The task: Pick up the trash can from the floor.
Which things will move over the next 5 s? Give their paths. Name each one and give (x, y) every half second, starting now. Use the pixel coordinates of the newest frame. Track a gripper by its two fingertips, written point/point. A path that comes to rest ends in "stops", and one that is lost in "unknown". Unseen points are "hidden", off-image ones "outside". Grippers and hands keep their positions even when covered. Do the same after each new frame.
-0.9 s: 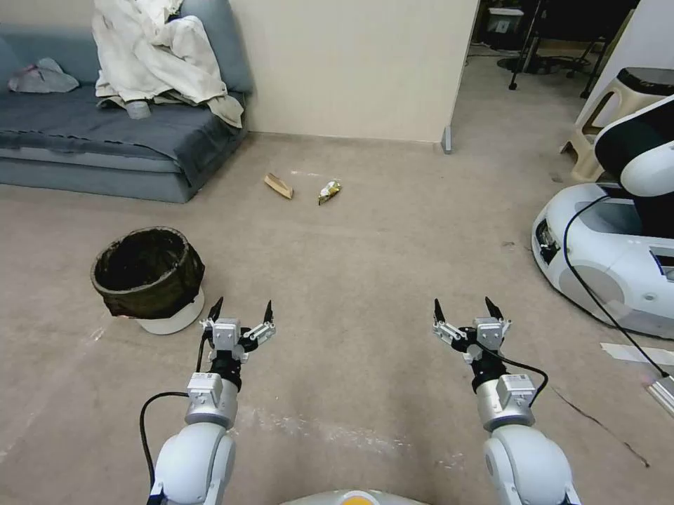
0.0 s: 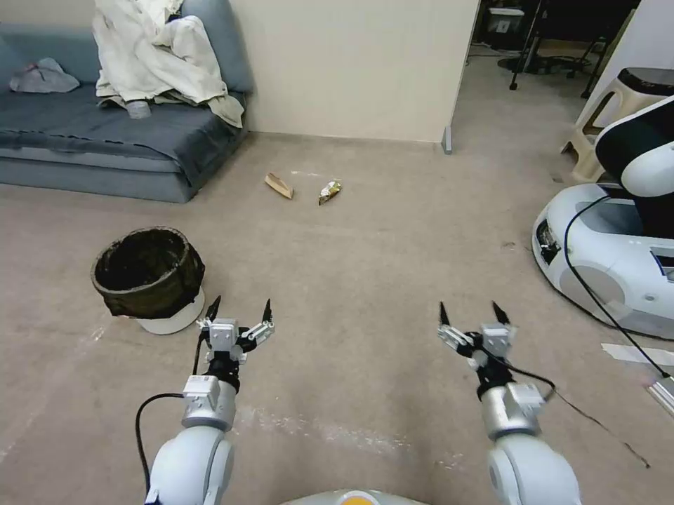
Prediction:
white trash can with black liner: (148, 280) (148, 280) (148, 280) (177, 269) (241, 250) (293, 241) (293, 255) (286, 288) (277, 327) stops
robot's left gripper: (221, 295)/(271, 297) (195, 289)/(256, 289) (197, 291)/(257, 292) (196, 292)/(256, 293) (195, 294)/(255, 294) (193, 294)/(253, 293) (191, 293)/(252, 292) (188, 293)/(249, 291) (159, 281)/(218, 277) (179, 293)/(227, 292) (197, 293)/(240, 292)
robot's right gripper: (494, 301)/(443, 301) (549, 319)/(486, 311) (542, 308)/(481, 302) (543, 309)/(482, 303) (541, 310)/(480, 303) (536, 309)/(476, 304) (533, 311)/(473, 306) (530, 312)/(471, 308) (527, 315)/(469, 311) (518, 309)/(461, 306) (516, 309)/(460, 307)

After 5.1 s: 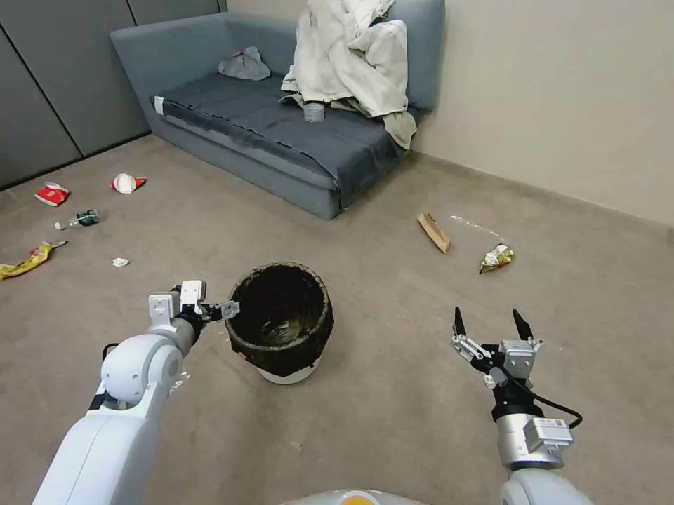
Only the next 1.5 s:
robot's left gripper: (198, 294)/(241, 292) (205, 299)/(242, 297) (225, 304)/(235, 303) (231, 295)/(233, 295)

